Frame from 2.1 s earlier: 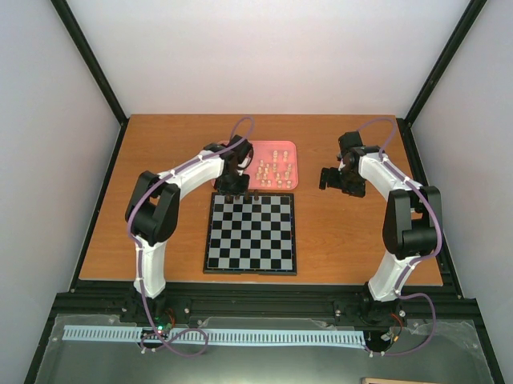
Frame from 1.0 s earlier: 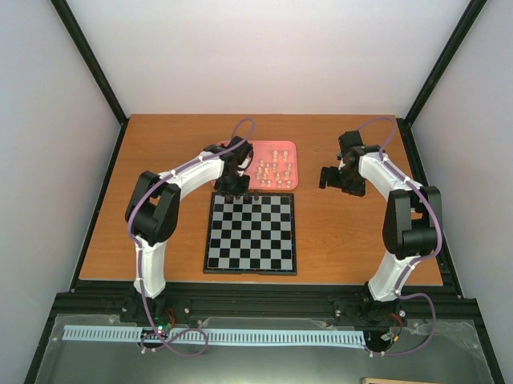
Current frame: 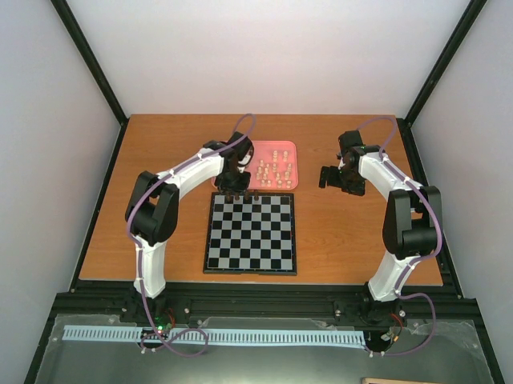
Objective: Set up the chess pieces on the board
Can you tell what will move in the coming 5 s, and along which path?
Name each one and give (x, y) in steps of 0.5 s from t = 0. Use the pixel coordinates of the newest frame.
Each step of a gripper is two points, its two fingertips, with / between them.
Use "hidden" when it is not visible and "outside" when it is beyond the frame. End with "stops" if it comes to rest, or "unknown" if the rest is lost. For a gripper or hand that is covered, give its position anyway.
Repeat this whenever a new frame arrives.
dark chess bishop: hidden hidden (228, 159) (228, 159) (228, 159) (228, 156) (227, 146) (252, 161) (264, 174) (271, 186) (267, 192)
robot's left gripper: (235, 191)/(243, 192) (229, 168)/(244, 170) (217, 151)/(227, 151) (222, 156)/(231, 156) (224, 160)/(232, 160) (228, 157)/(230, 157) (225, 149)/(227, 149) (252, 157)/(255, 157) (262, 173)/(265, 173) (269, 186)/(271, 187) (267, 191)/(270, 192)
robot's right gripper: (322, 186)/(349, 192) (322, 180)/(349, 186) (321, 174)/(348, 180) (320, 176)/(347, 182) (321, 177)/(348, 183) (321, 177)/(348, 183) (321, 177)/(348, 183) (321, 177)/(348, 182) (322, 181)/(349, 186) (323, 186)/(350, 191) (322, 186)/(349, 192)

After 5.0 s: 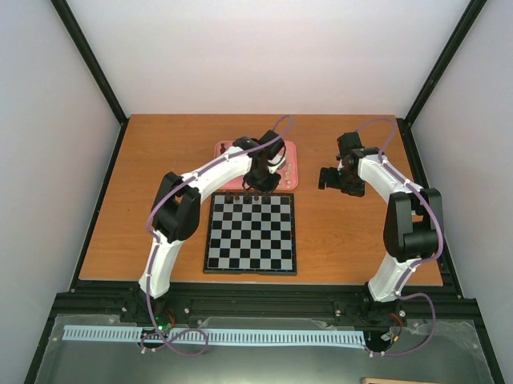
robot's left gripper: (268, 191)/(270, 192) (267, 194)/(270, 195) (267, 194)/(269, 195) (265, 194)/(270, 196) (264, 189)/(274, 194) (265, 184)/(277, 190) (260, 177)/(275, 182) (250, 177)/(261, 180) (242, 180)/(251, 183) (242, 187)/(251, 189) (243, 187)/(253, 190)

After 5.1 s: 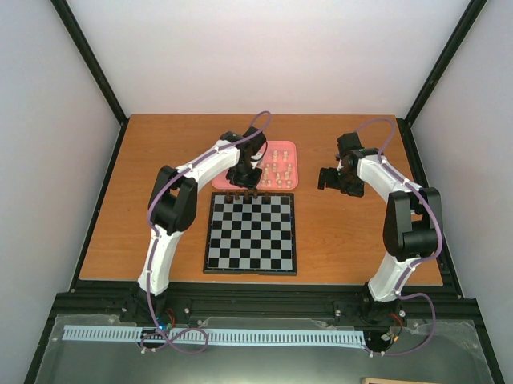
robot's left gripper: (243, 187)/(253, 190) (243, 189)/(253, 191) (244, 191)/(253, 194) (244, 191)/(253, 194) (244, 192)/(253, 195) (245, 185)/(255, 188) (240, 170)/(252, 174) (206, 155)/(217, 156) (216, 152)/(227, 152) (219, 152)/(227, 151) (221, 152)/(224, 151)

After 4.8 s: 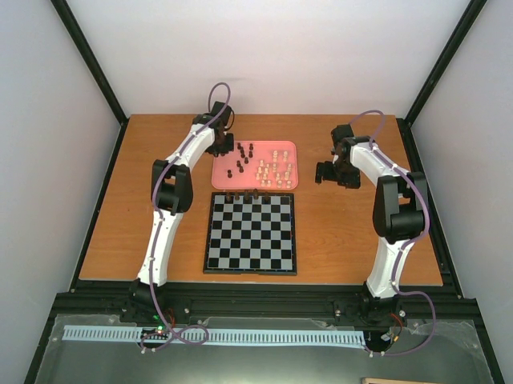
dark chess knight: (223, 153) (219, 148) (261, 157) (278, 181) (278, 189) (277, 194) stops
robot's left gripper: (222, 151)/(224, 151) (218, 147)/(221, 147) (268, 164)/(271, 164) (277, 181)/(280, 182) (279, 188)/(282, 189) (278, 193)/(281, 195) (277, 196)/(280, 198) (277, 199)/(280, 200) (278, 197)/(281, 198) stops

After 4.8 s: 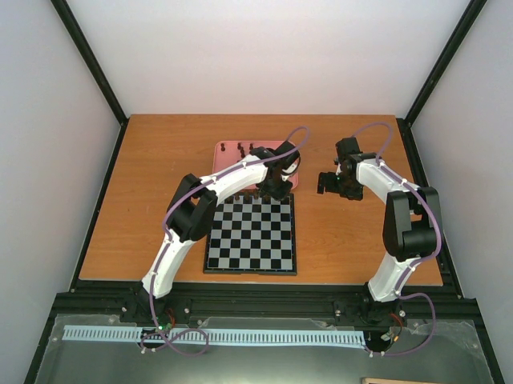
robot's left gripper: (275, 195)/(281, 198) (274, 194)/(284, 199) (278, 184)/(291, 192) (248, 146)/(264, 150) (214, 167)/(227, 169) (223, 169)/(234, 170) (226, 169)/(236, 170) (227, 169)/(235, 170) (228, 173)/(230, 173) (223, 165)/(225, 166) (209, 184)/(212, 184)

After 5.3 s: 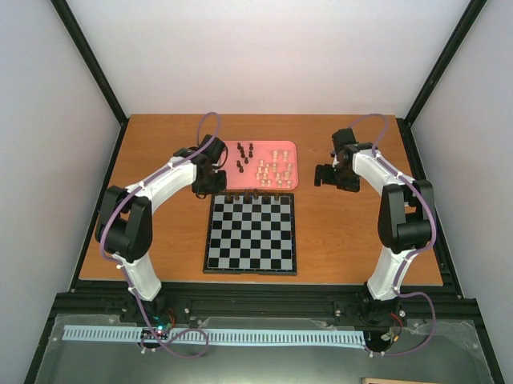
robot's left gripper: (215, 191)/(218, 190) (218, 192)/(221, 192) (217, 195)/(220, 195) (217, 195)/(220, 195) (216, 196)/(221, 195) (210, 196)/(222, 196) (209, 152)/(224, 151) (217, 142)/(230, 141) (213, 144)/(224, 143) (217, 145)/(224, 143) (221, 147)/(223, 146)

